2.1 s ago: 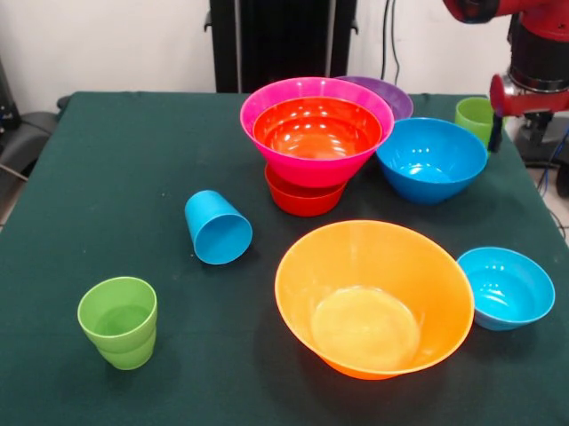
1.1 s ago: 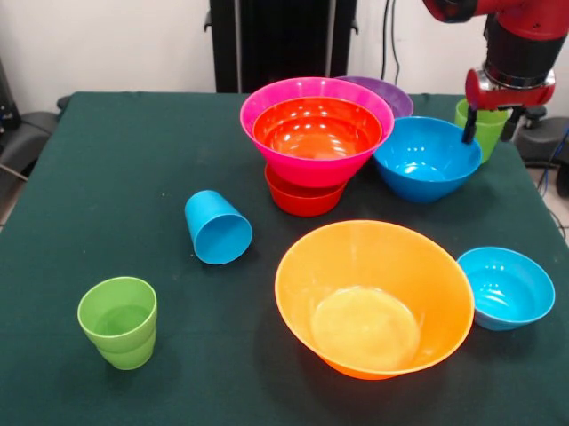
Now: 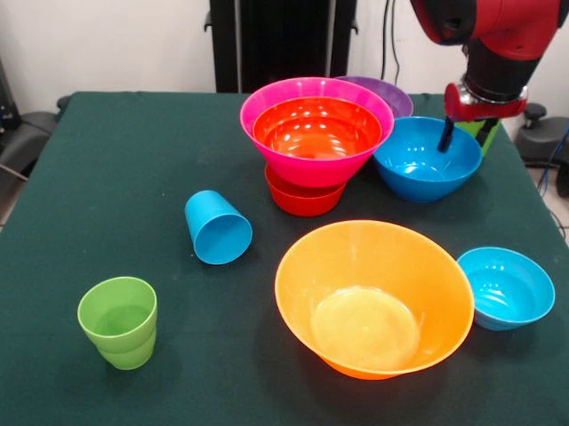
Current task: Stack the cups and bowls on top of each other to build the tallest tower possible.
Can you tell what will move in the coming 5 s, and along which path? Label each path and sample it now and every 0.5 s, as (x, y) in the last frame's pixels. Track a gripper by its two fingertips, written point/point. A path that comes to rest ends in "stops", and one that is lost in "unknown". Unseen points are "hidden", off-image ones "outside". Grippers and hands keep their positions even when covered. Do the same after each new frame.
large blue bowl: (428, 158) (428, 158) (426, 160) (422, 161) (423, 163) (423, 163) (431, 162) (453, 163) (488, 170) (497, 167) (521, 159)
gripper: (470, 153)/(445, 155) (463, 164)/(439, 166) (458, 173)/(449, 174) (458, 175)/(451, 176) (459, 179)/(452, 180) (461, 178)/(456, 179) (479, 173)/(476, 174) (515, 170)/(515, 170) (542, 168)/(542, 168) (547, 167)/(547, 167) outside

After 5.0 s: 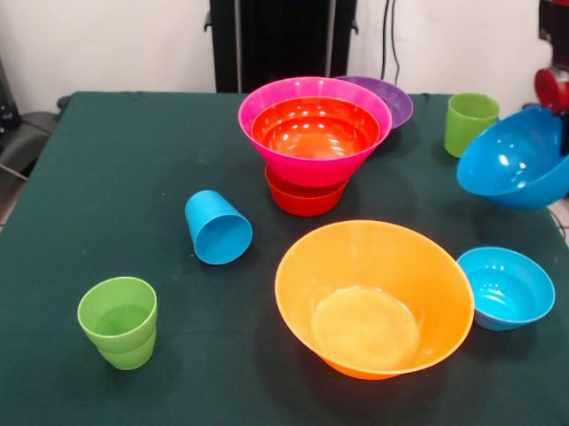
large blue bowl: (521, 159) (567, 136) (567, 106) (567, 64) (560, 34) (537, 22) (518, 14) (483, 10) (398, 18) (317, 27) (280, 22)
gripper: outside outside outside outside outside outside outside outside outside (398, 7)/(398, 7) outside

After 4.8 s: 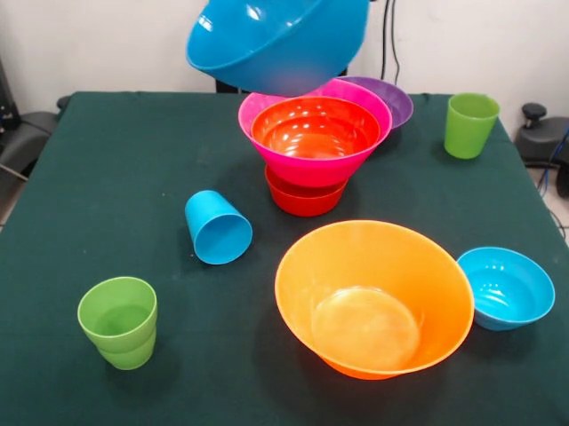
large blue bowl: (280, 27) (279, 16) (293, 9) (271, 31) (258, 50) (279, 51) (292, 55) (292, 74) (290, 94) (294, 105) (315, 101)
gripper: outside outside outside (337, 20)/(337, 20) (327, 33)/(327, 33) (349, 31)/(349, 31) (359, 35)/(359, 35) (351, 54)/(351, 54) (347, 80)/(347, 80) (348, 88)/(348, 88) (365, 85)/(365, 85)

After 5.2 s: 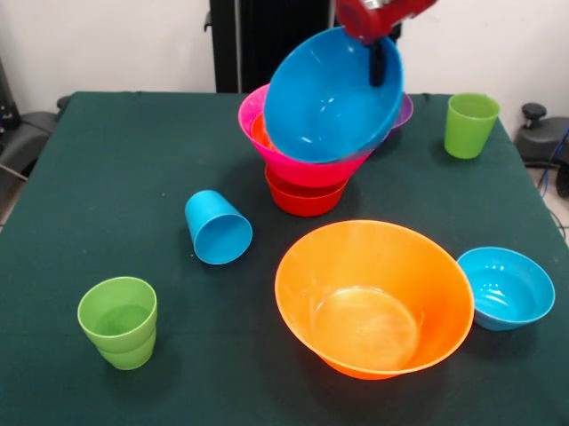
large blue bowl: (333, 96) (360, 113) (336, 137) (233, 140) (156, 116) (170, 70) (197, 66) (186, 86) (184, 81) (186, 62) (227, 59)
gripper: (382, 80)/(382, 80) (414, 95)/(414, 95) (393, 120)/(393, 120) (295, 118)/(295, 118) (215, 92)/(215, 92) (231, 46)/(231, 46) (257, 43)/(257, 43) (237, 71)/(237, 71) (232, 67)/(232, 67) (232, 49)/(232, 49) (272, 45)/(272, 45)

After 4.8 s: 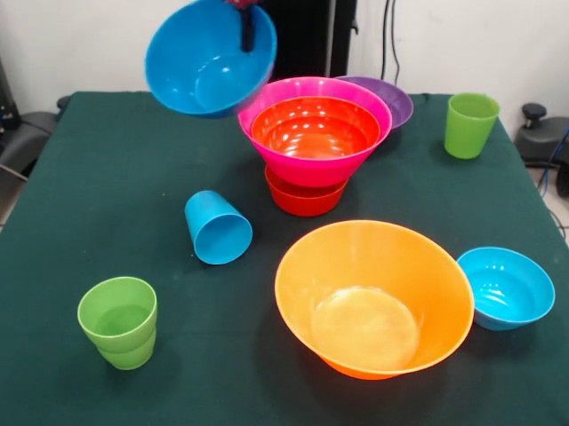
large blue bowl: (211, 59) (265, 59) (261, 58) (244, 59) (265, 59) (295, 63) (304, 69) (296, 75) (301, 81) (327, 87) (358, 106)
pink bowl: (315, 130) (315, 130) (315, 130) (315, 130) (315, 130) (315, 130) (312, 126) (292, 120) (286, 120) (303, 127) (342, 144)
large red bowl: (315, 135) (315, 135) (315, 135) (315, 135) (315, 135) (315, 135) (313, 129) hidden hidden (307, 132) (341, 148)
small red bowl: (306, 184) (306, 184) (306, 184) (306, 184) (306, 184) (306, 184) (306, 178) (296, 169) (285, 172) (283, 181) (278, 176)
purple bowl: (365, 110) (365, 110) (365, 110) (365, 110) (365, 110) (365, 110) (365, 109) (369, 106) (376, 102) stops
gripper: (257, 47)/(257, 47) (302, 48)/(302, 48) (295, 46)/(295, 46) (284, 49)/(284, 49) (296, 49)/(296, 49) (330, 53)/(330, 53) (337, 59)/(337, 59) (330, 67)/(330, 67) (337, 76)/(337, 76) (367, 80)/(367, 80) (396, 95)/(396, 95)

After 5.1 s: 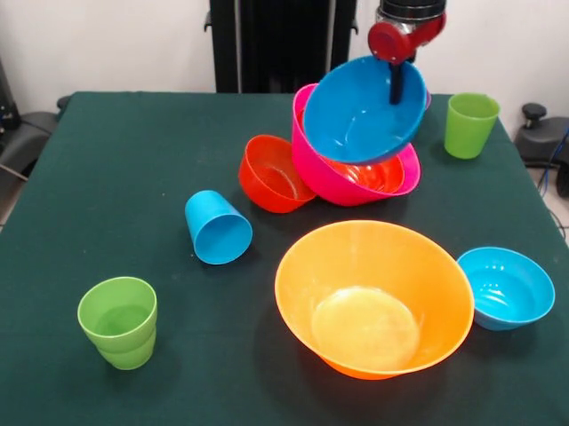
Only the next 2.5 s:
large blue bowl: (365, 110) (370, 125) (377, 161) (371, 159) (370, 153) (369, 150)
small red bowl: (276, 175) (271, 176) (254, 184) (250, 180) stops
blue cup: (218, 227) (217, 227) (214, 228) (196, 237) (195, 237) (202, 234)
gripper: (402, 99)/(402, 99) (405, 106)/(405, 106) (422, 102)/(405, 115) (423, 105)/(407, 118) (421, 110)/(405, 123) (425, 122)/(408, 135)

